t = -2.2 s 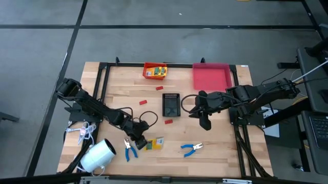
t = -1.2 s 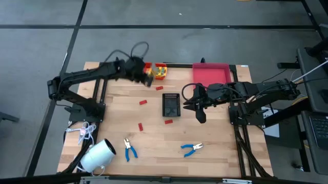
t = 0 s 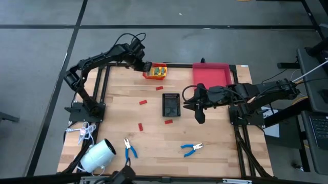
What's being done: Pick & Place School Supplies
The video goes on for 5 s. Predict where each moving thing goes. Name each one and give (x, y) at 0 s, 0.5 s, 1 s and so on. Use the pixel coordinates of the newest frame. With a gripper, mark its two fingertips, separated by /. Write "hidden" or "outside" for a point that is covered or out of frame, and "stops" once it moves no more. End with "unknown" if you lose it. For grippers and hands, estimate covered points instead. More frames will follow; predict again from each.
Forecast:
robot's left gripper: (146, 72)/(146, 72) (143, 72)/(143, 72) (142, 70)/(144, 70) (140, 69)/(143, 70) (132, 65)/(135, 65) (133, 72)/(133, 72) (137, 70)/(137, 70) (144, 68)/(144, 68) (144, 67)/(144, 67) (148, 72)/(148, 72) (156, 75)/(156, 75)
robot's right gripper: (183, 107)/(184, 104) (183, 108)/(184, 104) (184, 108)/(184, 105) (184, 108)/(184, 105) (184, 109)/(185, 105) (185, 109)/(186, 106) (186, 112)/(187, 108) stops

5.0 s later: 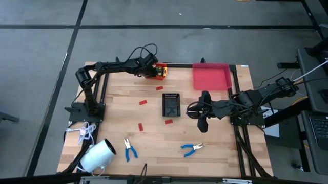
red eraser: (143, 102) (143, 102) (143, 102) (143, 102) (143, 102) (143, 102) hidden hidden hidden hidden (167, 100)
robot's left gripper: (156, 75)/(156, 75) (153, 73)/(153, 73) (157, 79)/(157, 79) (142, 103)/(142, 103) (141, 98)/(142, 103) (141, 99)/(143, 104) (142, 98)/(144, 102) (143, 101)/(144, 106) (143, 105)/(143, 105) (165, 105)/(165, 106) (170, 98)/(170, 99)
robot's right gripper: (186, 113)/(187, 110) (187, 113)/(187, 110) (187, 114)/(187, 111) (195, 105)/(196, 101) (196, 106)/(196, 102) (198, 108)/(199, 104) stops

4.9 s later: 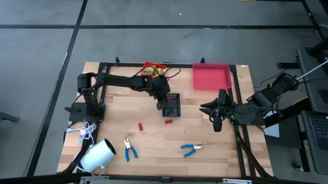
robot's left gripper: (168, 100)/(168, 101) (172, 96)/(172, 98) (170, 95)/(171, 99) (162, 83)/(164, 86) (160, 85)/(160, 87) (160, 86)/(160, 89) (160, 86)/(160, 88) (159, 85)/(160, 89) (159, 86)/(159, 90) (159, 88)/(159, 90) (160, 91)/(160, 91)

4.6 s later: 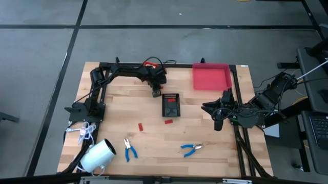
red eraser: (159, 88) (163, 91) (169, 99) hidden (173, 107) stops
robot's left gripper: (159, 89)/(159, 90) (160, 90)/(160, 90) (168, 102)/(168, 102) (171, 100)/(172, 103) (150, 104)/(153, 107) (140, 126)/(144, 126) stops
robot's right gripper: (202, 107)/(203, 105) (202, 108)/(203, 105) (200, 112)/(201, 109) stops

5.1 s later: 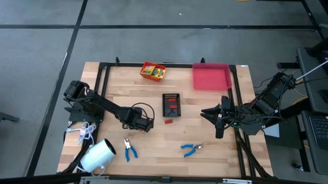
robot's left gripper: (140, 126)/(146, 126) (140, 128)/(146, 128) (136, 128)/(142, 128) (136, 127)/(141, 127) (136, 127)/(141, 127) (137, 127)/(142, 127) (136, 127)/(141, 128) (134, 127)/(138, 127) (145, 125)/(145, 125) (169, 108)/(170, 108) (169, 101)/(173, 104)

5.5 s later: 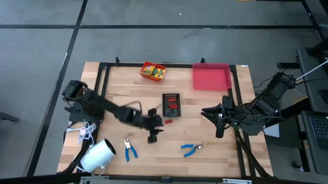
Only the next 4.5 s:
robot's left gripper: (164, 125)/(164, 130) (169, 124)/(169, 125) (172, 122)/(172, 122) (170, 122)/(170, 122) (171, 123)/(171, 124) (171, 122)/(171, 124) stops

